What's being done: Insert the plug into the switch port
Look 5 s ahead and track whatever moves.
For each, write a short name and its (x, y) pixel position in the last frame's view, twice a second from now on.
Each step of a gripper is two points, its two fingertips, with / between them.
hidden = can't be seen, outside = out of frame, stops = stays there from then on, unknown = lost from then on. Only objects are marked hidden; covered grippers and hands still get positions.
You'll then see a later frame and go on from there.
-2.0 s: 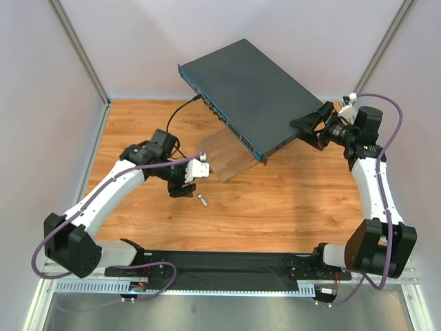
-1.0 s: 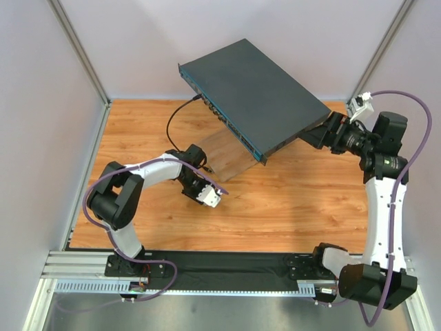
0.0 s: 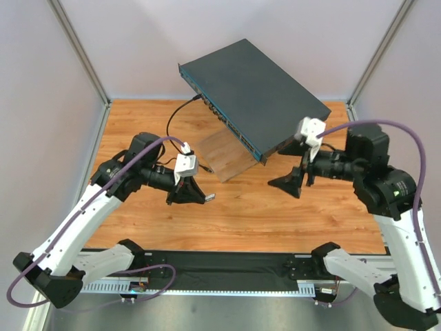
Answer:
small silver transceiver plug: (209, 198) (210, 215) (209, 219) hidden (214, 195) (207, 191) (205, 190) (205, 188) (205, 183) (213, 166) (210, 142)
robot's left gripper: (205, 199)/(205, 201) (206, 218)/(206, 219) (206, 220)/(205, 221) (203, 205)/(203, 214) (187, 177)/(191, 201) (199, 182)/(198, 195) (203, 183)/(202, 189) (204, 181)/(204, 189) (205, 183)/(205, 183) (208, 171)/(208, 171) (207, 145)/(207, 145)
robot's right gripper: (269, 180)/(278, 152) (225, 225)/(218, 205) (213, 218)/(209, 210) (219, 204)/(219, 203) (224, 194)/(224, 194) (213, 193)/(213, 193) (212, 191)/(212, 190) (212, 190)/(212, 190) (211, 186)/(217, 178) (265, 140)/(280, 131) (287, 142)/(300, 150)

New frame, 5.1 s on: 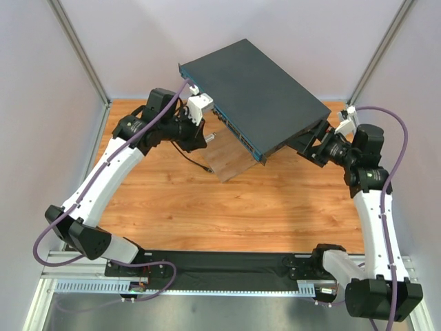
small silver transceiver plug: (209, 138) (211, 132) (214, 127) (216, 125) (217, 124) (217, 124) (217, 123) (218, 123) (220, 123) hidden hidden
robot's left gripper: (206, 144)/(206, 144) (206, 136)/(206, 136) (209, 133)/(209, 133) (213, 129)/(213, 129) (212, 129)/(212, 129) (213, 129)/(213, 129) (215, 130)/(215, 130) (215, 130)/(215, 130) (217, 129)/(217, 129) (219, 128)/(219, 128) (221, 124)/(224, 127)
robot's right gripper: (286, 141)/(298, 151) (282, 132)/(289, 140) (284, 137)/(285, 143) stops

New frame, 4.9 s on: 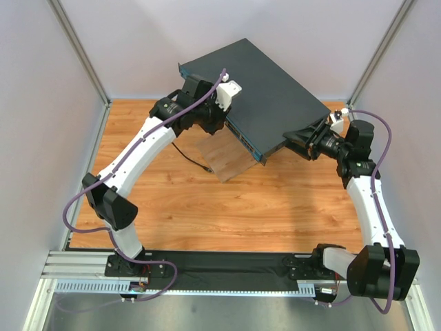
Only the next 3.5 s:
robot's left gripper: (222, 124)/(223, 126) (214, 123)/(222, 132) (213, 127)/(213, 127) (218, 125)/(218, 125) (222, 124)/(222, 124) (223, 123)/(223, 123) (219, 124)/(223, 126) (165, 137)/(184, 148)

